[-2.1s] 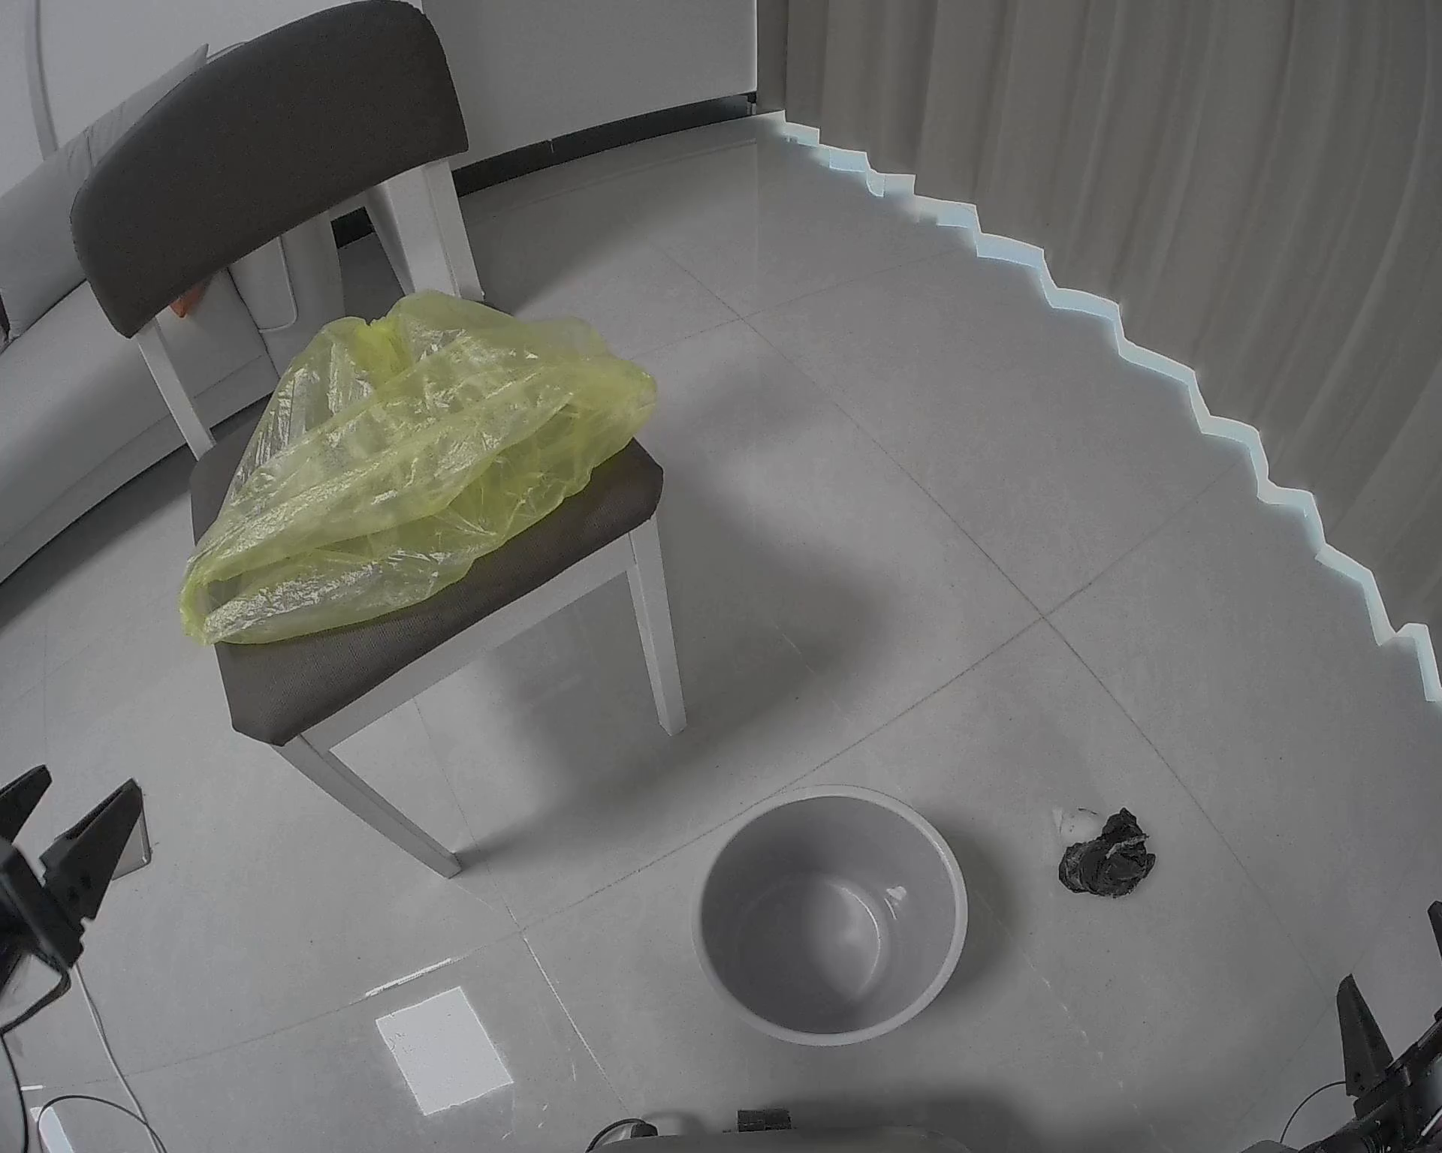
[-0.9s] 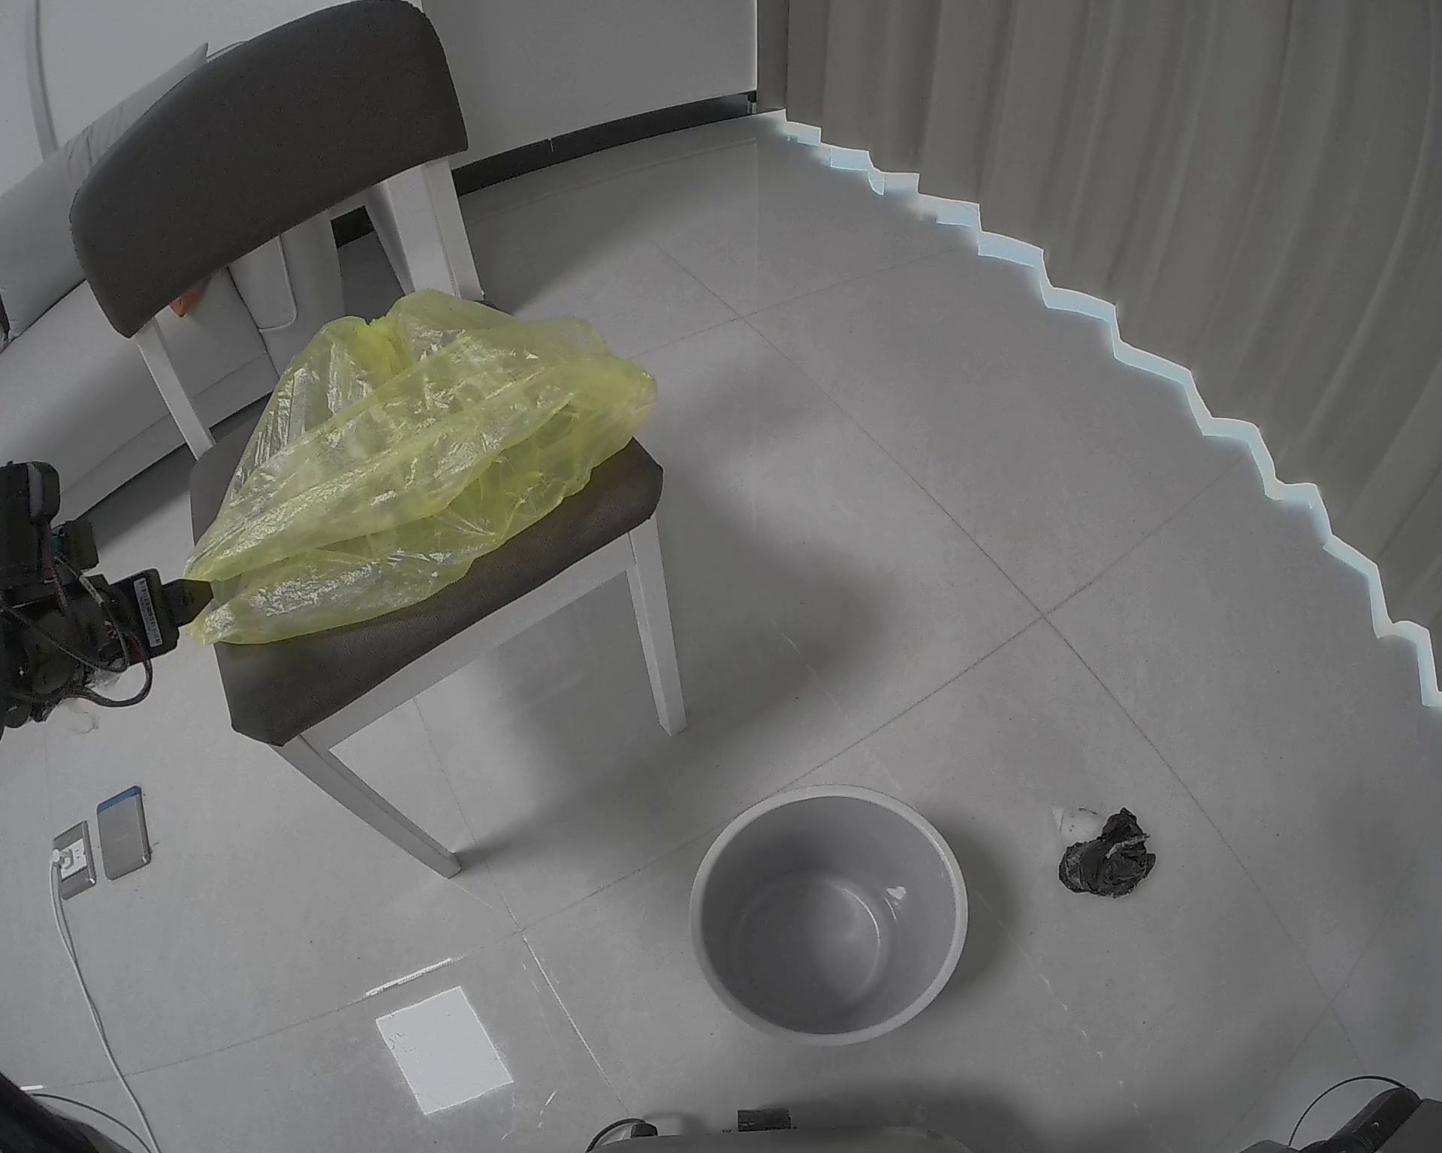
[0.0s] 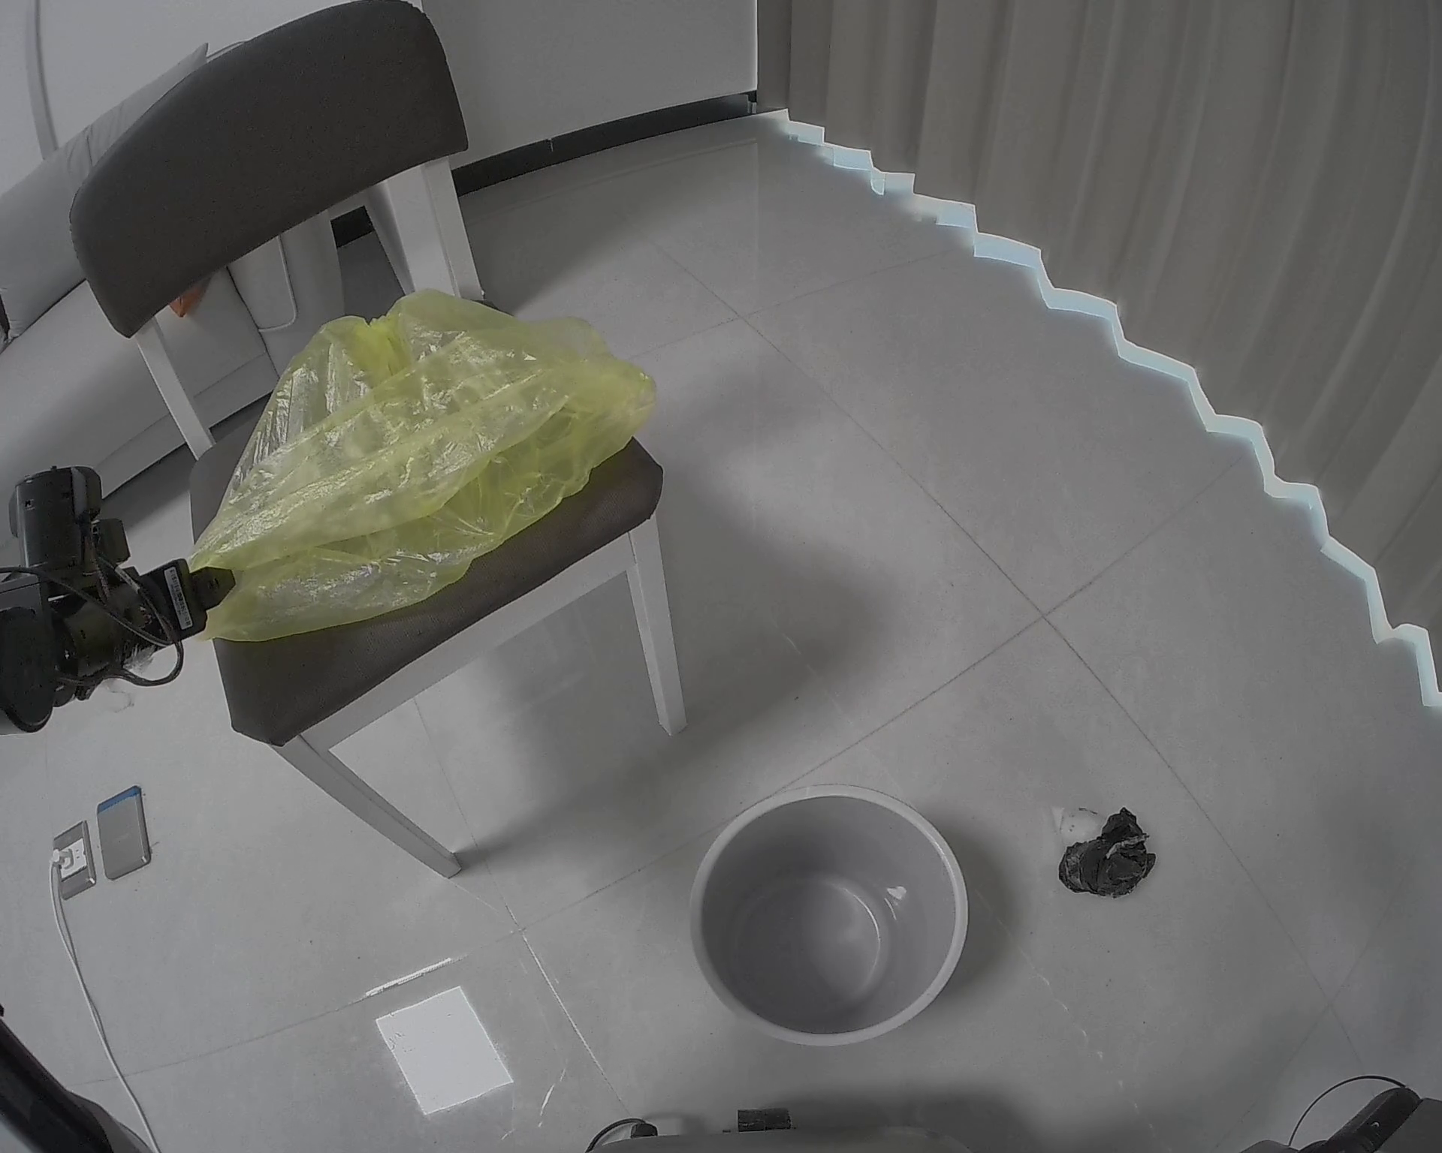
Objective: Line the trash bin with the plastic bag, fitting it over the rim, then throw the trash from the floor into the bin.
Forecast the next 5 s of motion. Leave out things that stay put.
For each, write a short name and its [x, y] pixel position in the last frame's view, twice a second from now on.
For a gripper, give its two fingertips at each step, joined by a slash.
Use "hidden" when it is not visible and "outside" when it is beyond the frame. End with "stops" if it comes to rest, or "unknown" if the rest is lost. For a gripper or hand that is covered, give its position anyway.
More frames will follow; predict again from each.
yellow plastic bag: [417, 466] [410, 466] [466, 423] [447, 461] [505, 489] [588, 510] [639, 546] [648, 581] [671, 571] [703, 545] [711, 561]
robot's left gripper: [147, 623]/[230, 588] [197, 603]/[201, 601] [288, 458]/[294, 458] [285, 275]/[289, 278] [377, 349]/[381, 357] [436, 374]/[440, 384] [480, 393]/[484, 403] [497, 383]/[502, 393] [525, 311]/[530, 319] [507, 226]/[512, 233] [490, 226]/[494, 233]
robot's right gripper: outside outside [1381, 591]/[1418, 572] [1204, 530]/[1273, 516] [1093, 485]/[1172, 473] [995, 419]/[1083, 416] [1004, 331]/[1090, 342] [942, 524]/[1033, 507] [944, 625]/[1033, 590] [940, 718]/[1028, 672] [966, 697]/[996, 681]

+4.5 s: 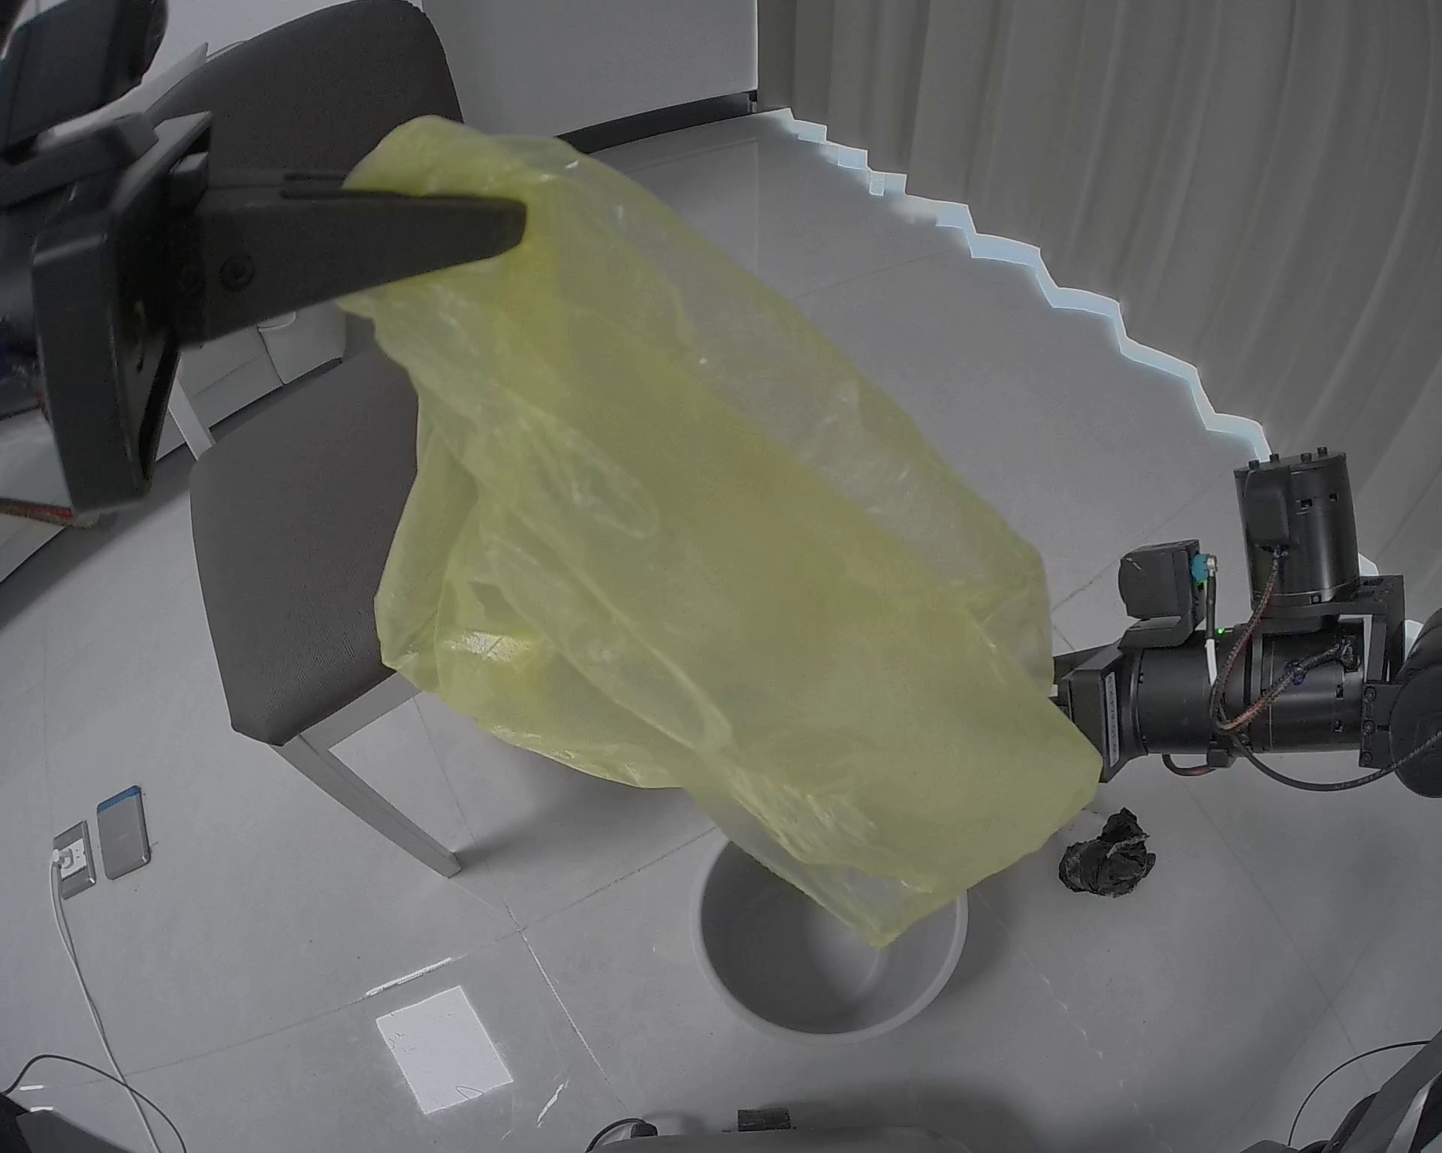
yellow plastic bag: [703, 545] [711, 561] [719, 578] [781, 698] [856, 844] [874, 865] [856, 887] [852, 910] [838, 919] [832, 922] [826, 919]
robot's left gripper: [507, 226]/[512, 233] [490, 226]/[494, 233] [472, 275]/[480, 277] [530, 634]/[539, 636] [611, 765]/[619, 767] [671, 804]/[679, 806] [658, 862]/[664, 863] [659, 880]/[664, 881] [642, 903]/[647, 904] [654, 894]/[659, 895] [616, 873]/[706, 887]
robot's right gripper: [940, 718]/[1028, 672] [966, 697]/[996, 681] [996, 703]/[1000, 701] [1019, 727]/[1023, 725] [1050, 809]/[1054, 806] [1032, 834]/[1036, 832] [998, 847]/[1002, 845] [1004, 877]/[1008, 875] [982, 881]/[987, 878] [981, 873]/[1059, 815] [848, 854]/[920, 771]

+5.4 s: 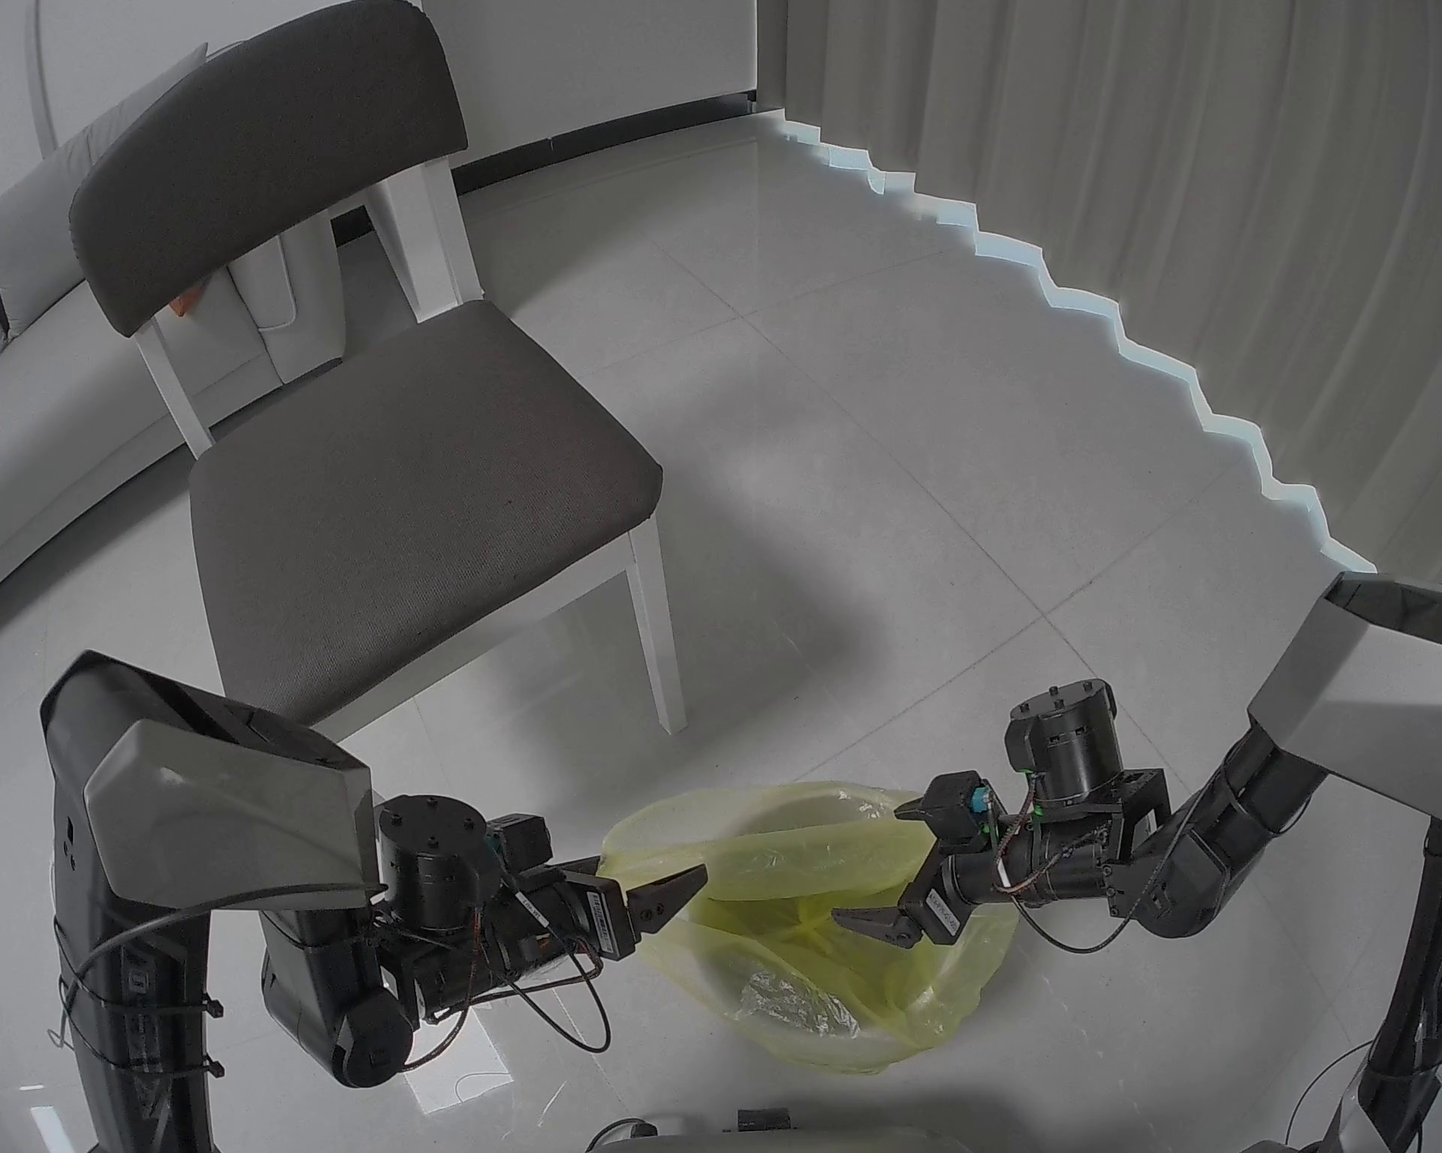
yellow plastic bag: [820, 919] [820, 919] [822, 908] [815, 902] [813, 904] [815, 907] [817, 911] [817, 912] [813, 909] [811, 896] [811, 885]
robot's left gripper: [611, 865]/[703, 879] [606, 866]/[698, 880] [594, 853]/[686, 867] [590, 846]/[682, 860] [596, 857]/[688, 872] [593, 857]/[683, 880] [570, 846]/[658, 880] [565, 833]/[655, 862] [538, 802]/[632, 829] [539, 781]/[634, 811] [540, 786]/[634, 817]
robot's right gripper: [837, 910]/[898, 816] [819, 879]/[866, 808] [838, 797]/[841, 793] [828, 746]/[831, 742] [832, 766]/[846, 748] [893, 733]/[959, 666] [1028, 772]/[1087, 710] [1075, 810]/[1132, 755] [1090, 824]/[1144, 776] stops

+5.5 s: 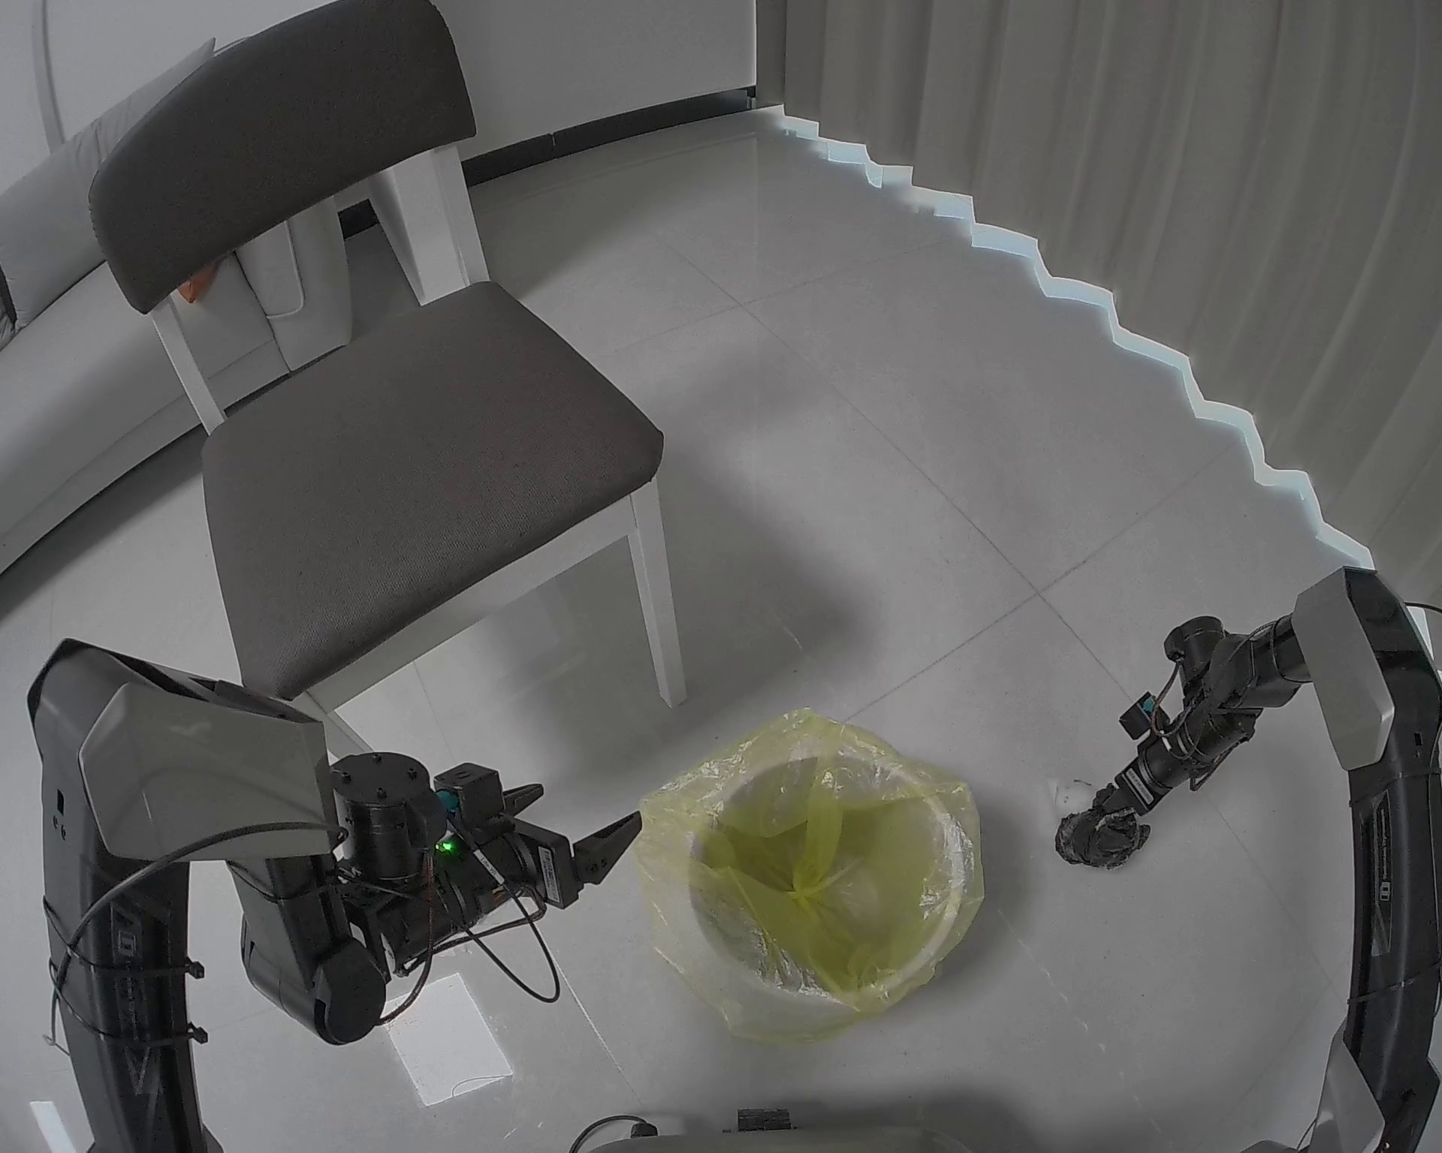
crumpled black and white trash: [1097, 826] [1104, 840] [1131, 788] [1030, 815] [928, 843] [869, 865] [870, 815] [849, 885] [846, 888] [845, 910] [845, 910]
robot's left gripper: [544, 794]/[638, 825] [553, 802]/[646, 834] [545, 811]/[638, 842] [530, 804]/[622, 833] [516, 790]/[609, 817] [505, 780]/[599, 808] [503, 779]/[598, 806] [508, 790]/[602, 819] [510, 794]/[604, 823] [537, 794]/[629, 822] [576, 800]/[664, 828]
robot's right gripper: [1113, 805]/[1125, 794] [1141, 791]/[1143, 789] [1171, 736]/[1173, 734] [1092, 679]/[1094, 674] [953, 766]/[954, 759] [895, 824]/[896, 818] [899, 757]/[901, 752] [868, 835]/[870, 830] [858, 848]/[867, 818] [907, 838]/[943, 748] [984, 812]/[1024, 736]

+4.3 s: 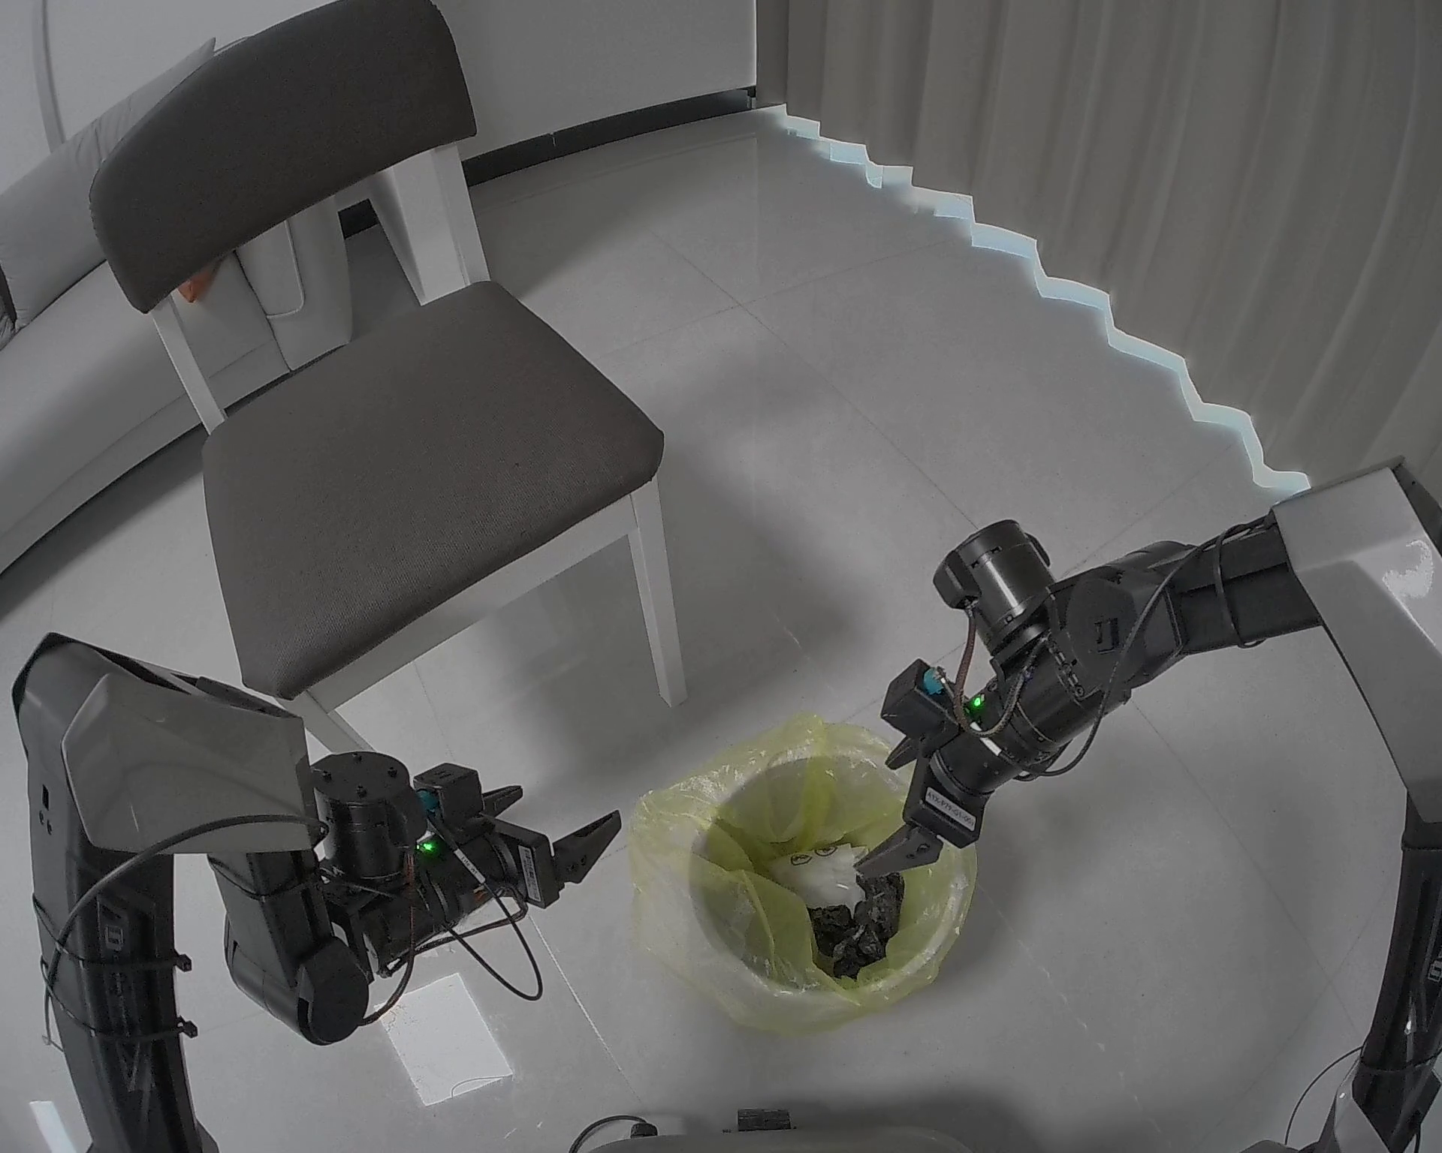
robot's left gripper: [524, 796]/[617, 825] [562, 784]/[652, 810] [591, 802]/[676, 832] [623, 763]/[704, 794] [604, 748]/[689, 776] [574, 723]/[665, 749] [568, 721]/[658, 746] [564, 716]/[655, 740] [574, 762]/[663, 789] [584, 818]/[668, 857] [601, 788]/[682, 824]
robot's right gripper: [862, 863]/[894, 765] [967, 814]/[1006, 736] [989, 805]/[1029, 729] [986, 801]/[1027, 723] [962, 773]/[1005, 700] [952, 800]/[1000, 737] [942, 815]/[988, 754] [962, 820]/[1009, 762] [1004, 762]/[1051, 699] [1025, 740]/[1072, 670] [1022, 736]/[1069, 664]

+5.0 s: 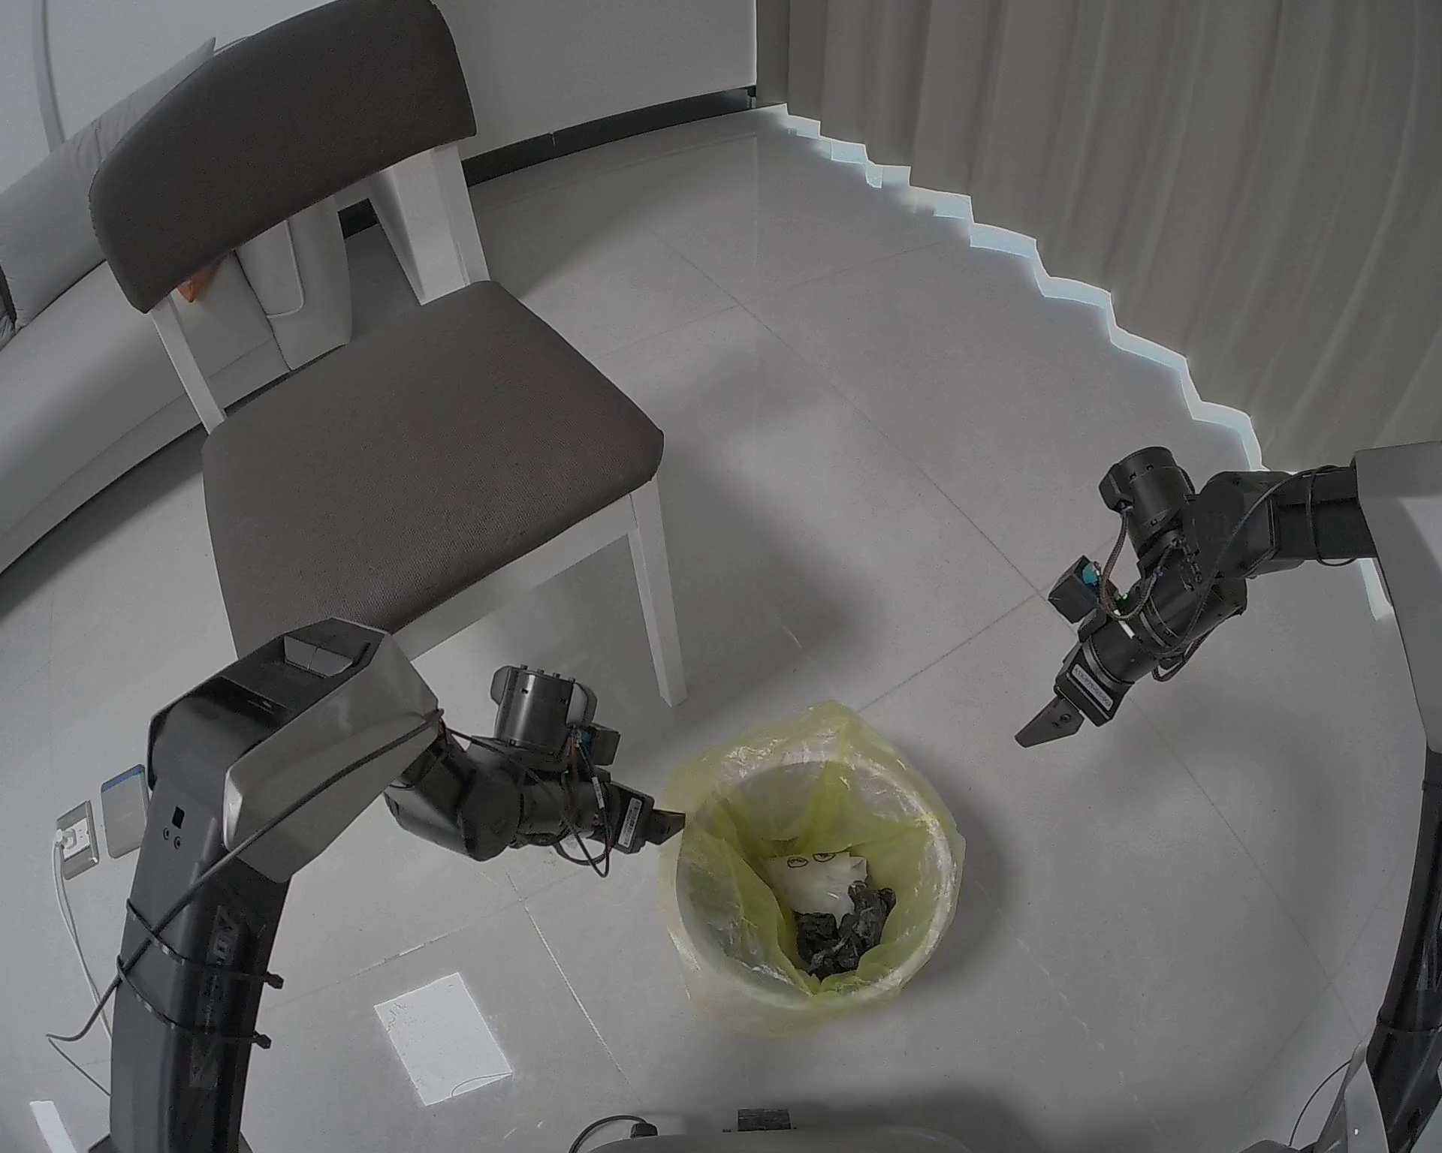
robot's left gripper: [601, 788]/[682, 824] [629, 754]/[710, 784] [578, 712]/[661, 736] [625, 684]/[711, 711] [642, 725]/[724, 755] [605, 709]/[686, 732] [594, 684]/[679, 703] [563, 687]/[663, 718] [381, 544]/[497, 568] [56, 601]/[105, 639] [27, 876]/[95, 973]
robot's right gripper: [1022, 736]/[1069, 664] [1025, 751]/[1072, 680] [1022, 756]/[1068, 685] [1026, 757]/[1073, 685] [1026, 759]/[1073, 687] [1041, 754]/[1089, 686] [1056, 745]/[1105, 676] [1106, 698]/[1165, 628] [1252, 708]/[1323, 630] [1427, 834]/outside [1400, 1006]/outside

